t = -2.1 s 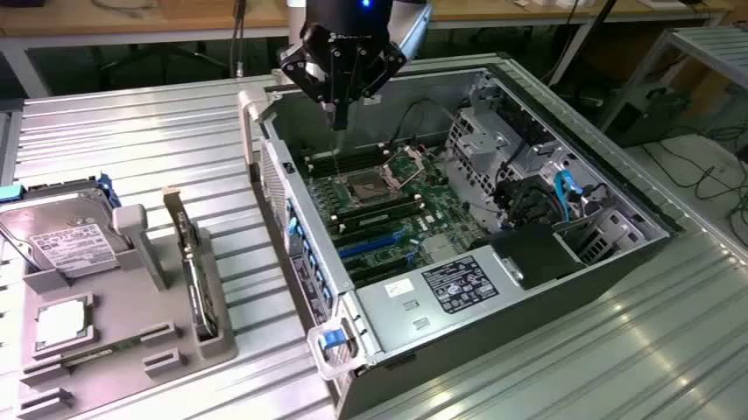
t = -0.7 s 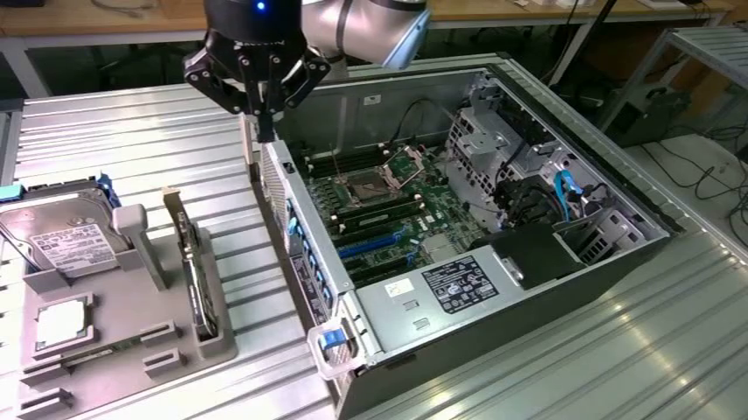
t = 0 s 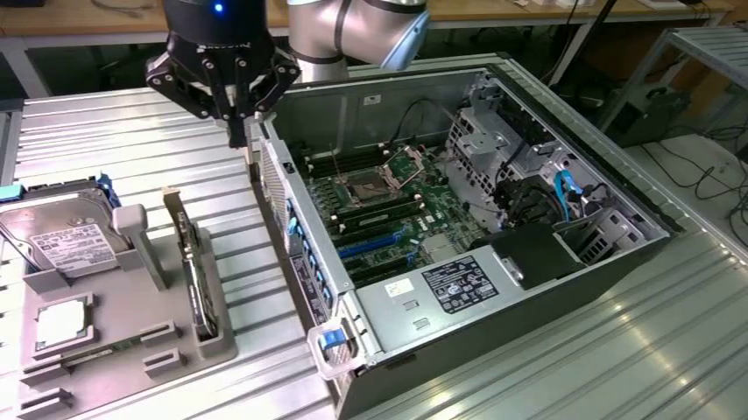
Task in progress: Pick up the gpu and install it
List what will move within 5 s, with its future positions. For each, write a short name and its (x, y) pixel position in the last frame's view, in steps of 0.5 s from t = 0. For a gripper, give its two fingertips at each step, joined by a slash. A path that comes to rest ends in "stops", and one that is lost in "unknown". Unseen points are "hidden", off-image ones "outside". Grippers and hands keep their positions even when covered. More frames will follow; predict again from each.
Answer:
black two-finger gripper: (234, 147)/(242, 146) (212, 154)/(221, 152) (196, 159)/(205, 157) (187, 163)/(196, 162) (168, 172)/(179, 170) (148, 180)/(159, 178) (132, 187)/(143, 184) (132, 187)/(143, 184) (132, 187)/(143, 184) (122, 188)/(154, 182) (104, 190)/(169, 177)

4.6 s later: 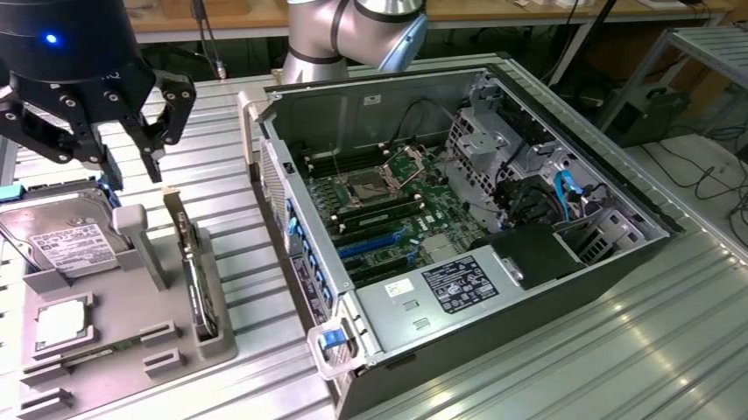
black two-finger gripper: (118, 189)/(158, 181) (101, 190)/(172, 176) (95, 197)/(185, 180) (109, 211)/(196, 194) (123, 225)/(207, 209) (133, 251)/(212, 230) (137, 259)/(214, 238) (140, 266)/(216, 244) (143, 272)/(218, 250) (146, 278)/(219, 256) (150, 284)/(221, 261)

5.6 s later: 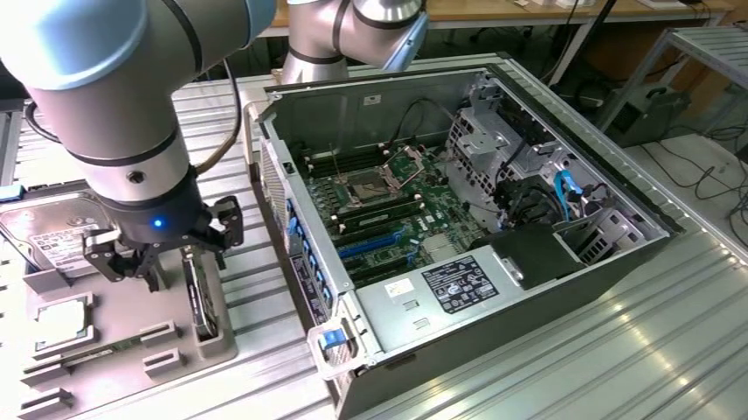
black two-finger gripper: (154, 291)/(222, 268) (158, 297)/(225, 275) (163, 302)/(226, 281) (174, 301)/(222, 285) (179, 300)/(219, 287) (182, 300)/(217, 288) (184, 299)/(215, 289) (187, 298)/(213, 290) (189, 297)/(212, 291) (187, 294)/(210, 287) (182, 285)/(206, 278)

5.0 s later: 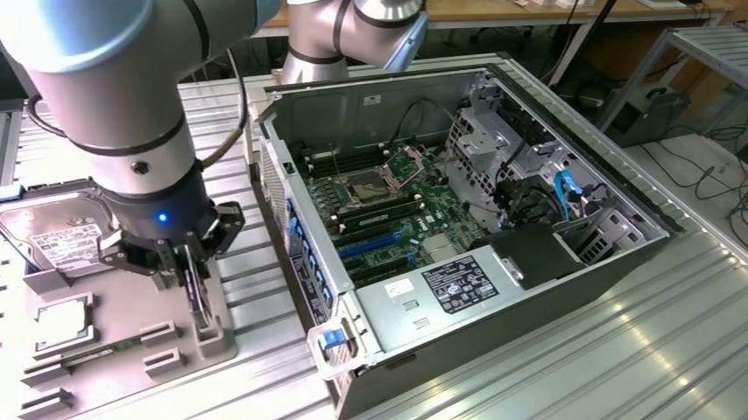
graphics card: (188, 262) (182, 248) (176, 232) (168, 213) (160, 194) (152, 176) (146, 161) (174, 140) (210, 128) (252, 121) (286, 119)
black two-finger gripper: (182, 285)/(206, 278) (175, 269)/(201, 262) (167, 251)/(195, 244) (157, 230)/(187, 222) (148, 209)/(180, 201) (138, 188)/(173, 180) (131, 171)/(167, 163) (158, 149)/(193, 142) (194, 137)/(227, 132) (236, 133)/(267, 128) (270, 130)/(299, 126)

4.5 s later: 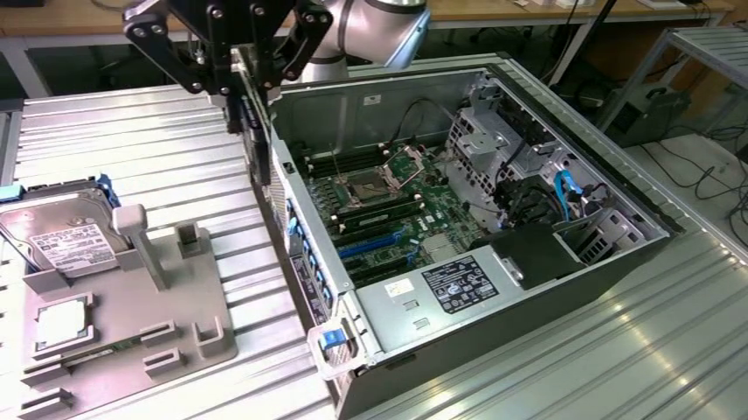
graphics card: (252, 121) (286, 119) (320, 116) (354, 114) (386, 112) (410, 109) (431, 107) (449, 104) (464, 103) stops
black two-finger gripper: (236, 133)/(267, 128) (270, 130)/(299, 126) (304, 127)/(331, 123) (339, 124)/(363, 120) (371, 121)/(394, 117) (395, 119)/(418, 115) (417, 117)/(439, 113) (437, 115)/(458, 111) (452, 114)/(472, 110) stops

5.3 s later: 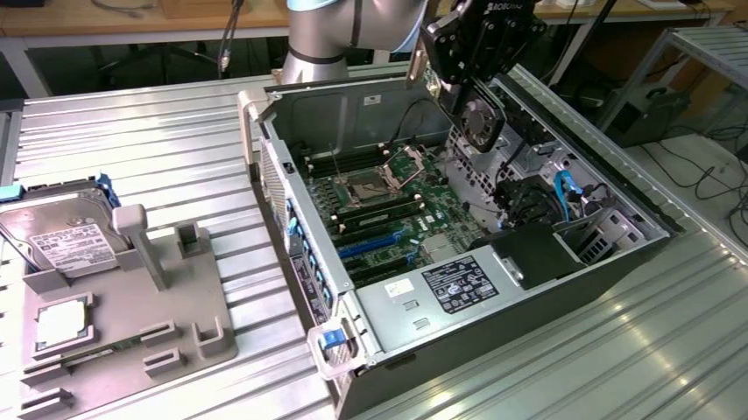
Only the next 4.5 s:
graphics card: (464, 103) (463, 101) (460, 99) (457, 96) (452, 93) (450, 92) (447, 92) (445, 92) stops

